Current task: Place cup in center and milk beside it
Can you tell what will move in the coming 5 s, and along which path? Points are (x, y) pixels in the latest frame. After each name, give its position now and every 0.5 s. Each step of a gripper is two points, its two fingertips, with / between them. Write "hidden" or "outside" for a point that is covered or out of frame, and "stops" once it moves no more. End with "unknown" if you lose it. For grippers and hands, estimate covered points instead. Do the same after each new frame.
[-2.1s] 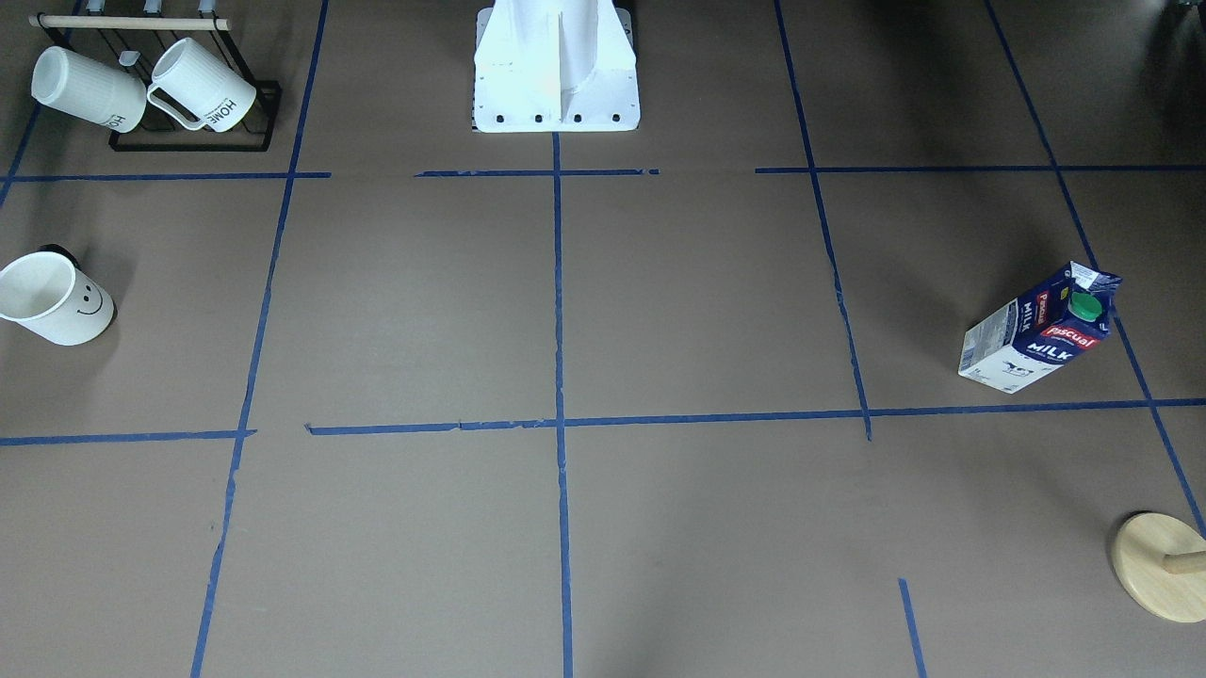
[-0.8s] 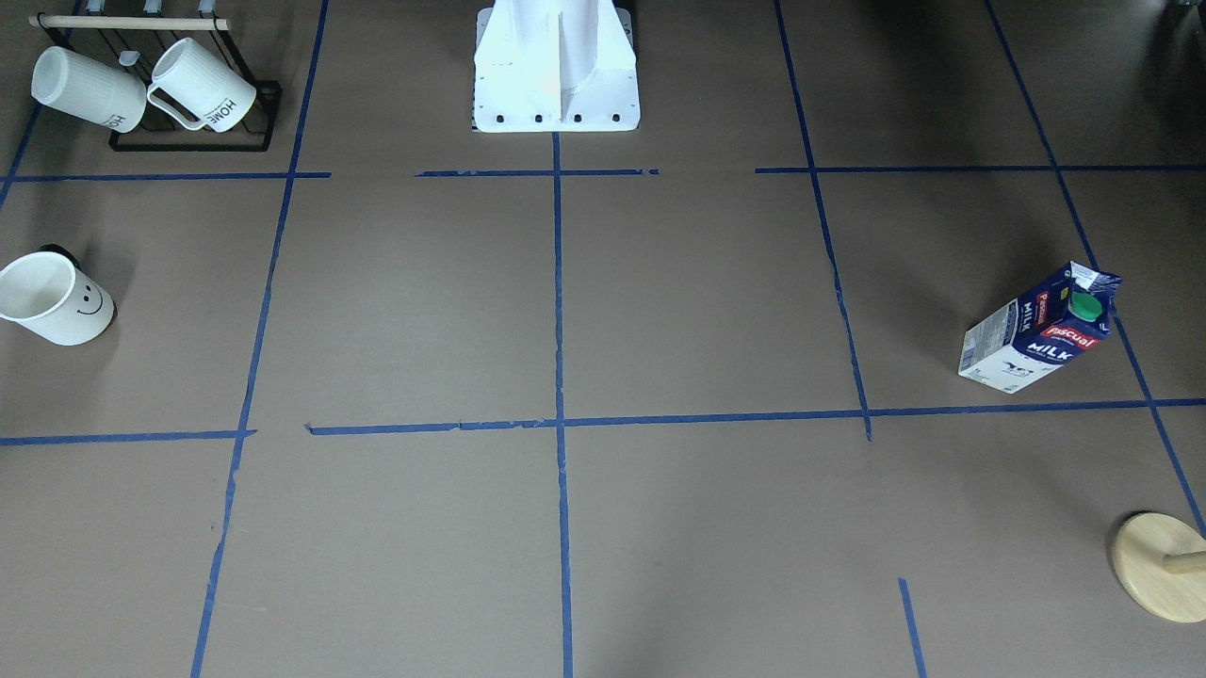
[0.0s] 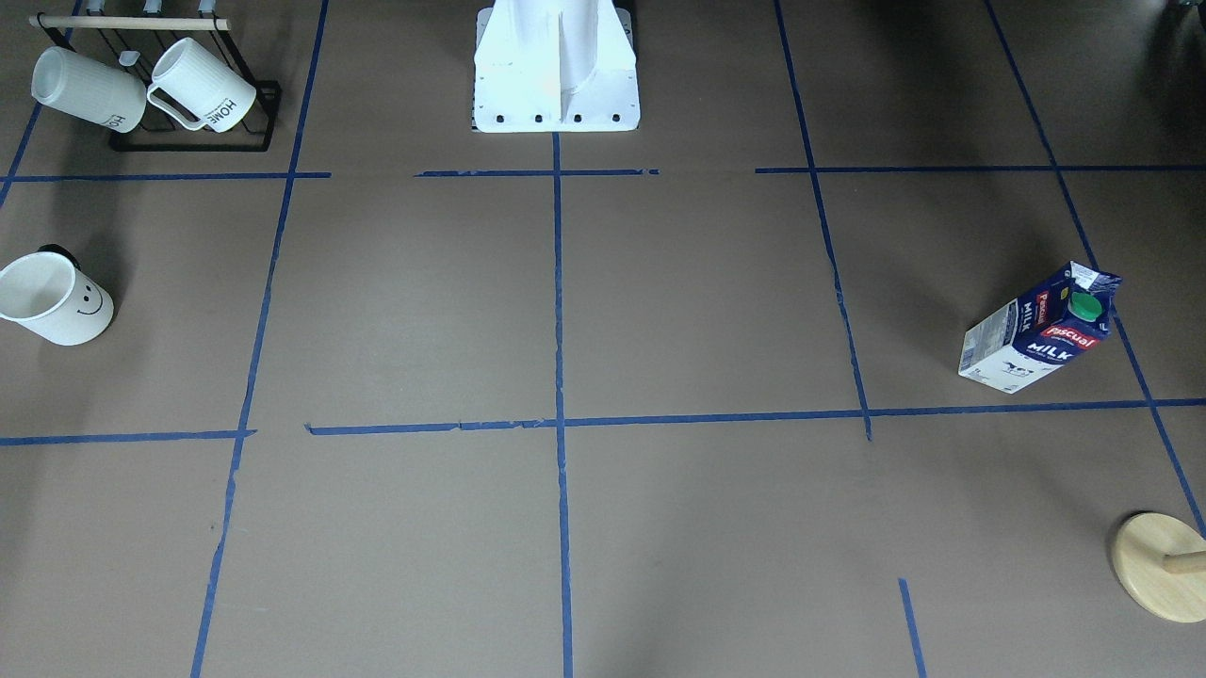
white cup with black handle: (55, 298) (55, 298) (56, 298) (97, 293) (276, 271) (387, 277) (444, 306) (501, 334) (530, 348) stops
robot's left gripper: outside outside outside outside outside outside outside outside outside (1169, 260)/(1091, 247) (1098, 292)/(1022, 275)
robot's right gripper: outside (14, 292)/outside (42, 302)/outside (27, 304)/(22, 305) (187, 272)/(182, 273) (436, 285)/(431, 285) (495, 340)/(491, 340) (500, 347)/(492, 346) (455, 338)/(401, 332) (316, 331)/(243, 329) (269, 331)/(195, 333)

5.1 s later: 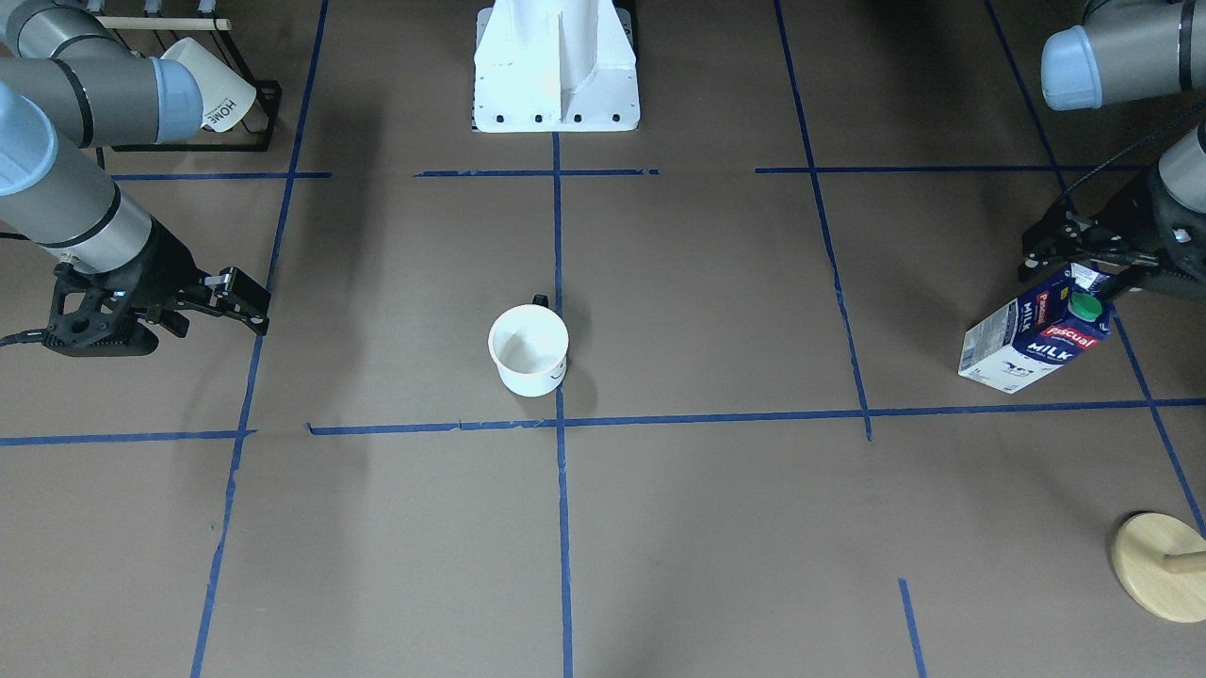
blue and white milk carton: (1038, 330) (1038, 330) (1038, 330) (1035, 327) (1018, 318) (1002, 308) (922, 293) (807, 295) (686, 311) (610, 320) (610, 320)
robot's left gripper: (1096, 297)/(1020, 280) (1112, 315)/(1033, 294) (1113, 324)/(1035, 305) (1109, 329)/(1033, 311) (1096, 330)/(1038, 316) (1061, 306)/(1028, 298) (944, 274)/(910, 272) (733, 278)/(701, 282) (645, 308)/(612, 314) (641, 320)/(608, 326) (635, 320)/(603, 325)

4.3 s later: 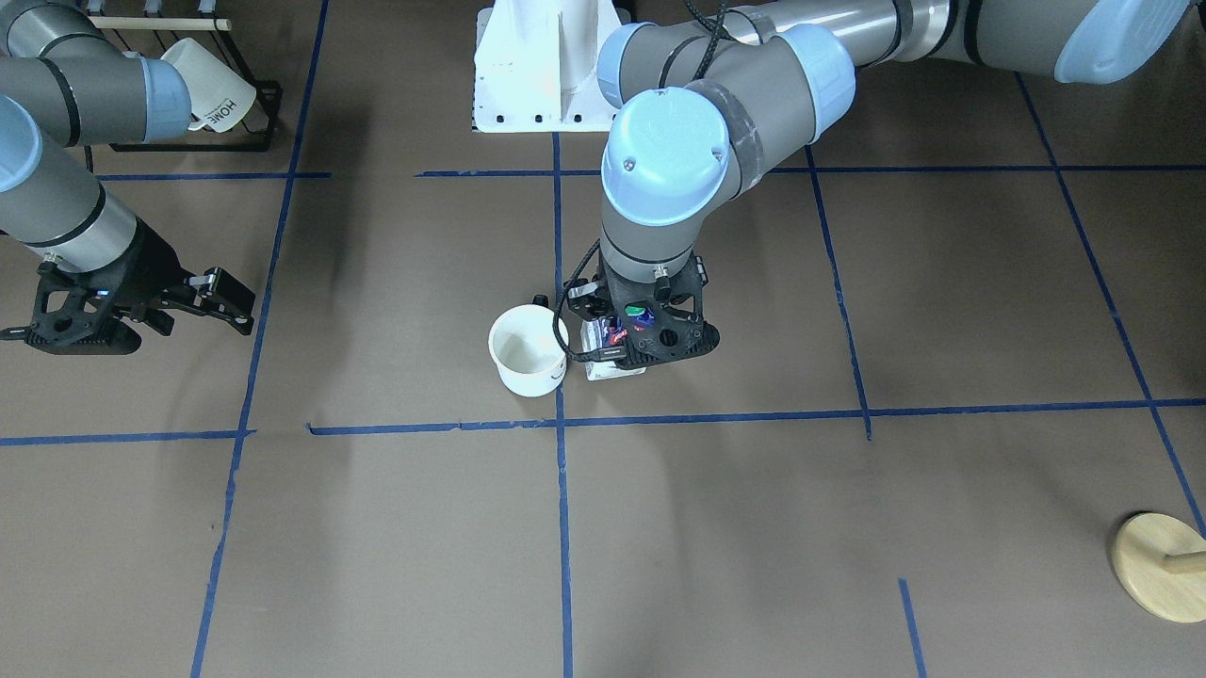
robot's left gripper: (642, 316)/(609, 322) (638, 321)/(605, 326) (637, 318)/(597, 324) (701, 283)/(621, 291) (903, 253)/(822, 252) (1141, 262)/(1055, 250) outside outside outside outside outside
robot's right gripper: (247, 330)/(173, 331) (242, 334)/(167, 335) (241, 335)/(167, 336) (237, 337)/(163, 337) (125, 341)/(43, 347) outside outside outside outside stops

